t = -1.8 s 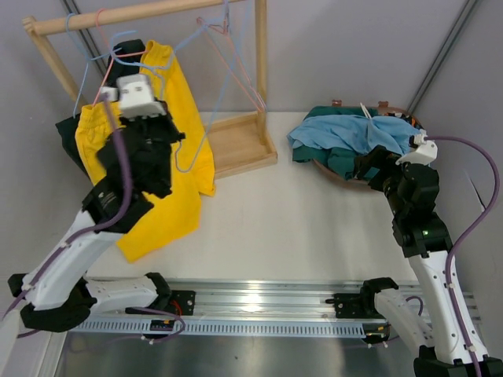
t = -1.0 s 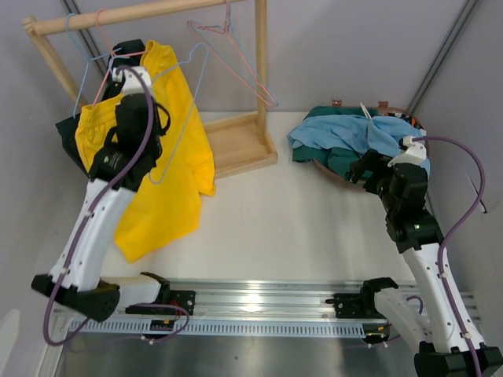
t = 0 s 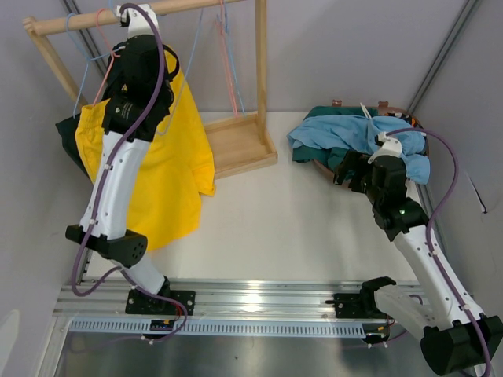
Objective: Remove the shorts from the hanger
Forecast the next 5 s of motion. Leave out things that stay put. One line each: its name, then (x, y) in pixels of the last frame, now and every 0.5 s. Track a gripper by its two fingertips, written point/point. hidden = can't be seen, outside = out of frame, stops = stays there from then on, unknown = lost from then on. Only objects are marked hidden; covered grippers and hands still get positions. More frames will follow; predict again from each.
blue wire hanger: (169, 59) (171, 59) (167, 62) (165, 63) (160, 64) (164, 63) (163, 64) (162, 63) (165, 63) (166, 65) (169, 65)
pink wire hanger: (119, 67) (119, 67) (119, 67) (119, 67) (119, 67) (119, 67) (119, 67) hidden (102, 51) (110, 72) (122, 101)
yellow shorts: (151, 154) (151, 154) (151, 154) (151, 154) (151, 154) (151, 154) (152, 150) (160, 128) (156, 131) (158, 145) (165, 159)
dark navy shorts: (114, 126) (114, 126) (114, 126) (114, 126) (114, 126) (114, 126) (116, 127) (126, 135) (132, 137) (135, 137) (136, 135)
robot's left gripper: (146, 62)/(146, 62) (160, 65)/(160, 65) (149, 84)/(165, 83) (106, 97)/(128, 92) (95, 96)/(117, 88) (97, 88)/(115, 82) (94, 86)/(112, 80) (114, 83)/(114, 83) (117, 65)/(117, 65) (124, 106)/(124, 106) (135, 120)/(135, 120)
robot's right gripper: (337, 168)/(364, 173) (337, 168)/(365, 173) (331, 172)/(359, 177) (332, 175)/(360, 181) (329, 183)/(355, 187) (323, 184)/(348, 188) (320, 185)/(345, 188) (319, 185)/(344, 189) (313, 188)/(338, 190) (281, 194)/(306, 186) (157, 226)/(183, 201)

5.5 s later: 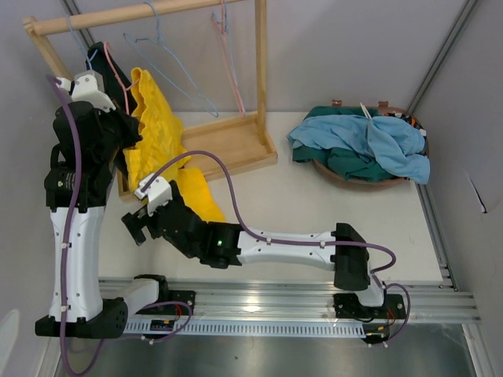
pink wire hanger: (126, 103) (137, 118) (149, 133) (147, 138) (143, 137) (139, 99) (142, 64) (151, 65) stops
yellow shorts: (168, 157) (190, 184) (196, 175) (282, 136) (341, 130) (329, 148) stops
light blue shorts: (363, 140) (363, 140) (363, 140) (363, 140) (367, 142) (373, 145) stops
robot's left gripper: (136, 120)/(136, 120) (138, 117)/(138, 117) (150, 135)/(150, 135) (143, 147)/(143, 147) (140, 142)/(140, 142) (137, 104)/(137, 104) (138, 58)/(138, 58) (152, 68)/(152, 68) (145, 83)/(150, 82) (107, 88)/(140, 79) (72, 100)/(106, 86)
robot's right gripper: (128, 218)/(155, 196) (192, 257)/(192, 257) (209, 197)/(209, 197) (292, 81)/(292, 81) (417, 51)/(417, 51) (337, 145)/(364, 156) (301, 188)/(327, 190) (299, 184)/(326, 186) (298, 184)/(325, 186) (295, 189)/(322, 190) (286, 198)/(313, 194)

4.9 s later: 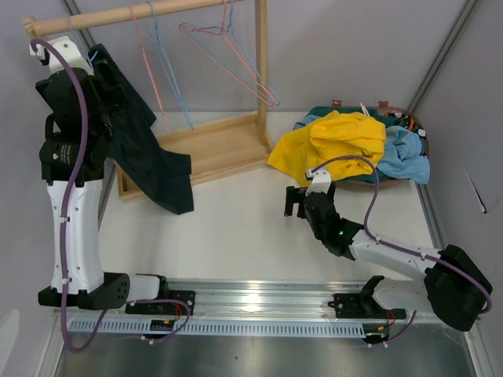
dark navy shorts: (143, 141) (143, 141) (144, 142) (142, 119) (156, 149) (164, 157) (165, 155) (180, 187) (194, 178) (254, 153) (305, 142)
blue wire hanger: (94, 79) (94, 79) hidden (106, 58) (117, 104) (124, 119) (125, 118) (134, 134) (145, 141) (144, 141) (137, 131)
robot's left gripper: (75, 100)/(109, 87) (70, 97)/(98, 87) (101, 89)/(101, 89) (114, 67)/(114, 67) (131, 131)/(131, 131) (139, 128)/(139, 128) (138, 126)/(138, 126) (137, 129)/(137, 129) (147, 139)/(147, 139) (146, 142)/(146, 142) (137, 137)/(137, 137)
robot's right gripper: (287, 197)/(314, 194) (280, 194)/(307, 190) (276, 195)/(303, 190) (276, 196)/(303, 191) (234, 215)/(261, 199) (140, 223)/(169, 198) (158, 188)/(163, 185) (189, 258)/(189, 258) (211, 172)/(211, 172) (263, 136)/(263, 136) (409, 59)/(409, 59)

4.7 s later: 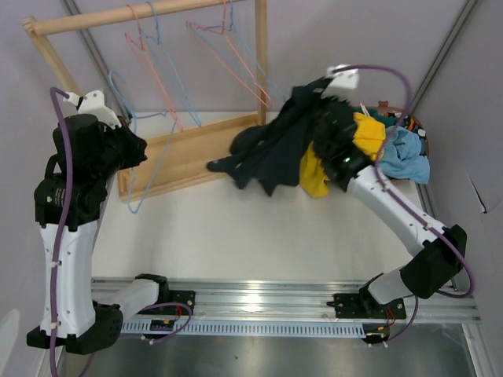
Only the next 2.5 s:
yellow shorts: (329, 148) (327, 153) (326, 155) (322, 158) (327, 155) (329, 155)
dark navy shorts: (281, 141) (323, 143) (332, 146) (318, 151) (322, 144) (323, 141)
blue wire hanger: (143, 141) (133, 124) (126, 97) (120, 78) stops
light blue shorts: (373, 145) (373, 145) (373, 147) (376, 156) (377, 160) (377, 161)
robot's left gripper: (144, 142)/(144, 142) (134, 133)/(134, 133) (121, 97)/(121, 97) (123, 81)/(123, 81) (123, 77)/(123, 77) (115, 88)/(130, 84)
robot's right gripper: (330, 89)/(331, 89) (401, 86)/(401, 87) (391, 141)/(416, 159) (320, 177)/(346, 185) (297, 200)/(325, 202) (297, 202)/(325, 204)

